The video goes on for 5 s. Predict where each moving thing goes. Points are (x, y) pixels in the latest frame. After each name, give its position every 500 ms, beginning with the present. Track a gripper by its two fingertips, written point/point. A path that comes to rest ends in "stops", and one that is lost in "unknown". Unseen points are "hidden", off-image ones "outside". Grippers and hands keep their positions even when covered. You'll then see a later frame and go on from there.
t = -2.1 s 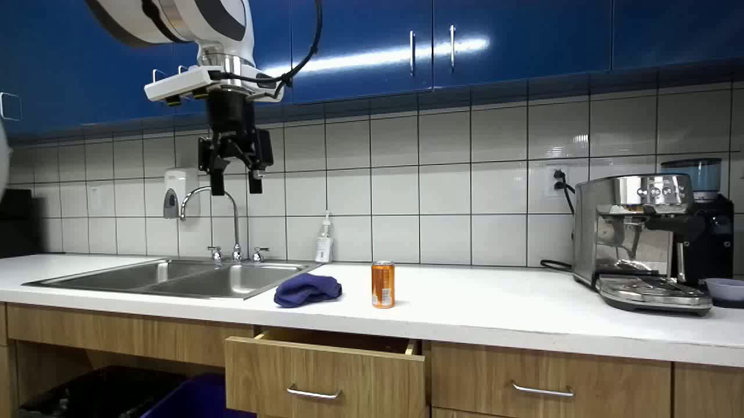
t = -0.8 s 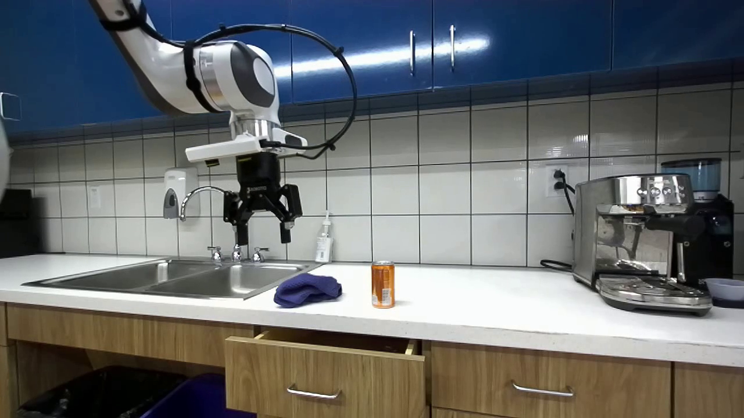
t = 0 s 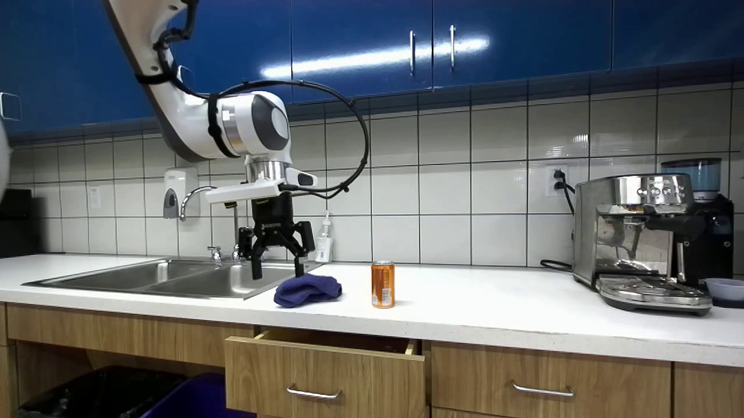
gripper: (300, 277)/(259, 279) (310, 290)/(270, 292) (319, 304)/(280, 305) (322, 314)/(283, 316) (323, 317)/(283, 319) (323, 317)/(283, 320) (323, 326)/(285, 328) (322, 332)/(284, 334) (321, 333)/(283, 338) (320, 338)/(282, 340) (322, 342)/(285, 340)

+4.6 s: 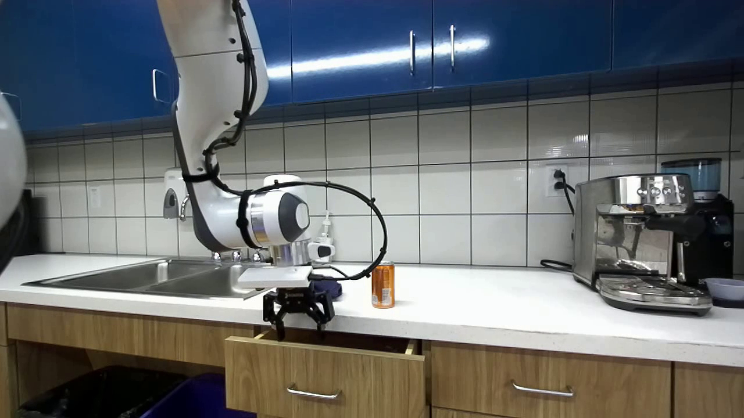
wooden drawer with metal handle: (325, 373) (325, 373) (325, 373) (325, 373) (325, 373) (323, 374) (320, 376) (317, 378) (314, 380) (310, 383) (306, 385)
gripper: (320, 339)/(282, 340) (323, 342)/(286, 341) (326, 345)/(289, 343) (325, 347)/(288, 344) (325, 347)/(288, 343) (323, 349)/(286, 345) (317, 358)/(279, 354) (313, 362)/(274, 358) (307, 368)/(266, 364) (298, 374)/(256, 370) (289, 381)/(245, 377)

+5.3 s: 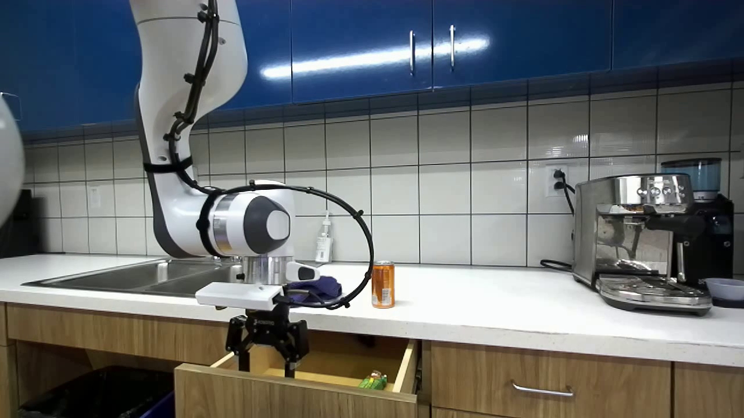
gripper: (288, 382)/(245, 377) (289, 363)/(247, 359) (305, 325)/(265, 322) (340, 300)/(303, 297) (362, 283)/(327, 281) (380, 274)/(345, 271) (389, 266)/(355, 265) (396, 270)/(364, 269) (397, 273)/(365, 272) (394, 276)/(368, 275) (392, 277)/(370, 276)

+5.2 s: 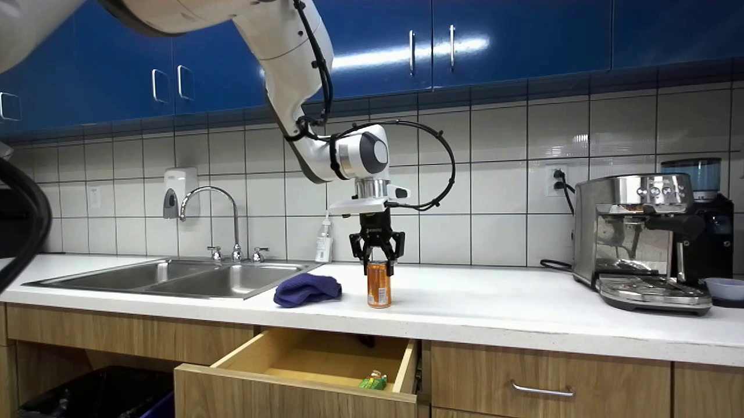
orange soda can: (379, 284) (364, 277) (344, 280) (324, 287) (306, 291) (292, 302) (284, 316) (282, 327) (284, 339) (286, 349) (288, 358)
gripper: (391, 277)/(369, 276) (377, 269)/(354, 270) (356, 270)/(332, 272) (338, 280)/(313, 282) (320, 282)/(294, 284) (307, 292)/(279, 295) (299, 303)/(270, 306) (298, 314)/(269, 318) (298, 325)/(269, 330) (300, 337)/(272, 343) (303, 345)/(274, 351)

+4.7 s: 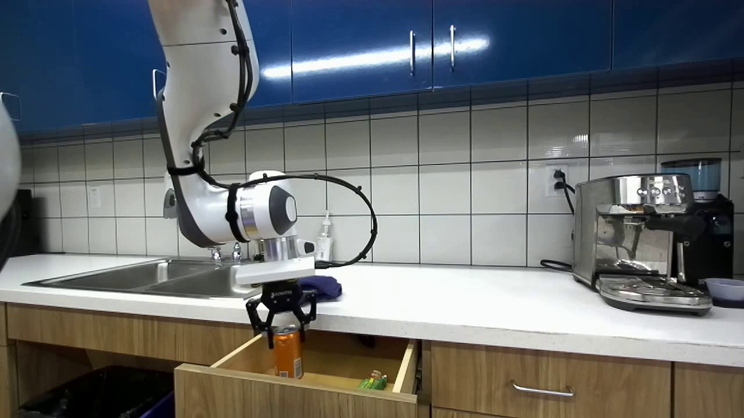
orange soda can: (287, 354) (288, 361) (283, 367) (280, 372) stops
gripper: (301, 341)/(273, 347) (302, 348)/(274, 353) (298, 358)/(269, 361) (296, 363)/(268, 364) (295, 365)/(268, 364) (300, 361)/(261, 361) (300, 359)/(259, 359) (301, 348)/(261, 348) (299, 332)/(259, 333) stops

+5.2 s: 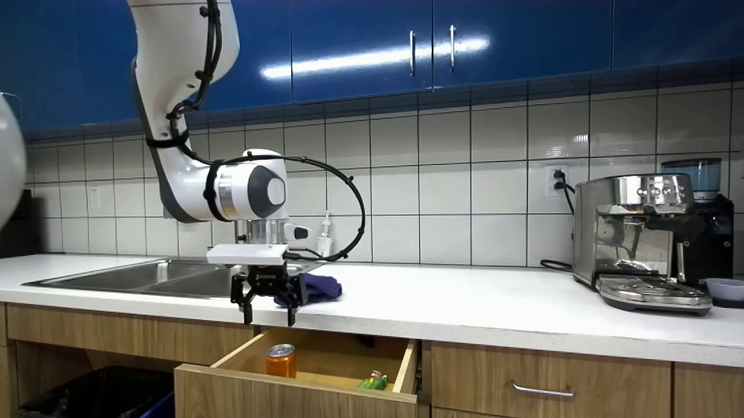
gripper: (291, 324)/(250, 324) (279, 320)/(236, 319) (272, 326)/(228, 324) (263, 341)/(219, 336) (258, 353)/(212, 347) (253, 364)/(205, 358) (249, 375)/(200, 368) (245, 387)/(195, 380) (246, 396)/(196, 389) (258, 394)/(207, 390) (263, 394)/(212, 391)

